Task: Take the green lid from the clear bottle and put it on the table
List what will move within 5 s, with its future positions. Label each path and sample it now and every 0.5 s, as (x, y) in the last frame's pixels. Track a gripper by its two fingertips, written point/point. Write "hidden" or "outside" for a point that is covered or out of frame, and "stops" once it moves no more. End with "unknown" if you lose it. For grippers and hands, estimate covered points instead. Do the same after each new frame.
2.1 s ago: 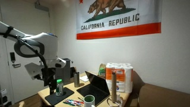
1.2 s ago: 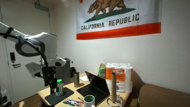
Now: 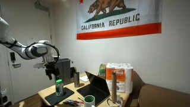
gripper: (58, 80)/(51, 79) (59, 80)/(54, 79) (59, 80)/(54, 79) (61, 79)/(56, 78) (63, 78)/(57, 77) (61, 79)/(56, 78) (61, 79)/(56, 79) (62, 81)/(56, 80) (61, 82)/(57, 81) (61, 82)/(57, 81) (63, 80)/(59, 79)

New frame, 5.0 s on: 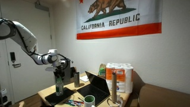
green lid: (60, 79) (61, 76) (63, 78) (65, 81) (67, 85) (66, 93) (67, 98) (68, 99) stops
gripper: (63, 80)/(59, 79) (64, 77)/(60, 77) (67, 75)/(63, 74) (70, 78)/(67, 78) (70, 86)/(66, 85) (70, 95)/(66, 93) (70, 99)/(66, 97) (73, 96)/(68, 94) (73, 86)/(68, 85) (68, 77)/(63, 76) (64, 74)/(59, 73)

